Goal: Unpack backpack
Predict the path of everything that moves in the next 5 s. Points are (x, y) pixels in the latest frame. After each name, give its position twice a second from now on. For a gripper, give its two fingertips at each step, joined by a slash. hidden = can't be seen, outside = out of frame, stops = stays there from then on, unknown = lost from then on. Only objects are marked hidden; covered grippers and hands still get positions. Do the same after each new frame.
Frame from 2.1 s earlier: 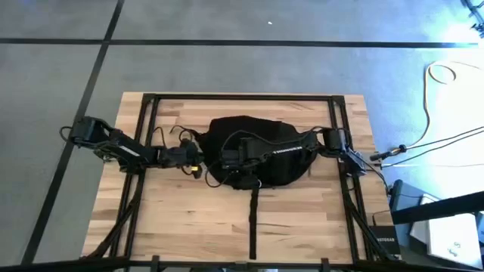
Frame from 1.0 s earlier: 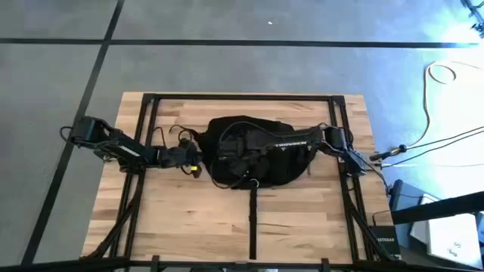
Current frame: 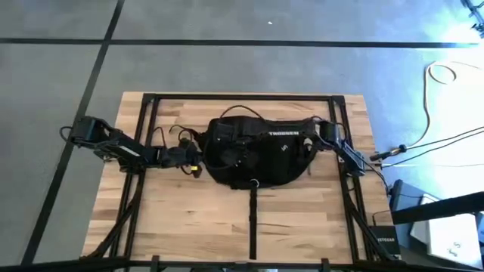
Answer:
right gripper: (225, 162)/(222, 154) (227, 164)/(224, 157) (229, 166)/(226, 161) (231, 168)/(228, 164) (235, 170)/(233, 166) (238, 173)/(236, 170) (239, 176)/(236, 173) stops

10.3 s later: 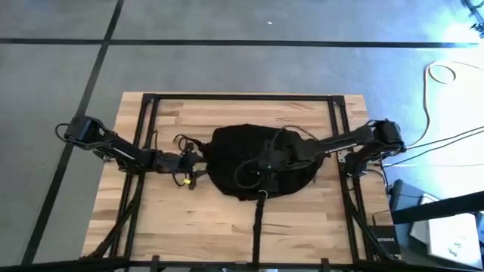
black bag: (260, 161) (260, 161) (259, 161) (259, 161) (258, 160) (255, 154) (254, 152) (253, 152) (253, 154) (248, 152) (220, 137)
left gripper: (211, 170)/(209, 159) (211, 170)/(209, 159) (210, 170)/(209, 159) (210, 170)/(209, 159) (209, 170)/(208, 159) (209, 170)/(208, 159) (209, 169)/(207, 159) (209, 170)/(208, 159) (210, 174)/(207, 162) (202, 159)/(200, 155) (178, 140)/(175, 136)
right gripper: (253, 179)/(251, 168) (249, 181)/(246, 170) (245, 183)/(242, 172) (245, 182)/(242, 172) (242, 182)/(239, 173) (240, 178)/(238, 172) (237, 176)/(235, 170) (236, 175)/(234, 167) (246, 176)/(245, 161) (254, 181)/(255, 164) (256, 178)/(258, 161)

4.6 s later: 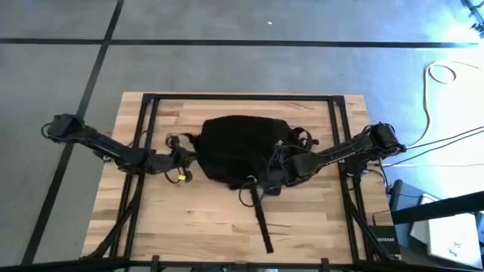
black bag: (247, 151) (213, 134) (217, 134) stops
left gripper: (200, 156)/(198, 153) (172, 136)/(169, 132) (183, 140)/(177, 128) (188, 144)/(182, 127) (186, 149)/(182, 132) (183, 154)/(182, 137) (183, 157)/(183, 140) (184, 158)/(185, 142) (184, 156)/(185, 144) (184, 153)/(185, 147) (185, 147)/(184, 144)
right gripper: (256, 182)/(256, 165) (256, 177)/(259, 160) (253, 175)/(257, 159) (257, 171)/(260, 155) (270, 162)/(272, 148) (283, 153)/(284, 142) (291, 150)/(292, 139) (295, 151)/(296, 141) (295, 152)/(295, 144) stops

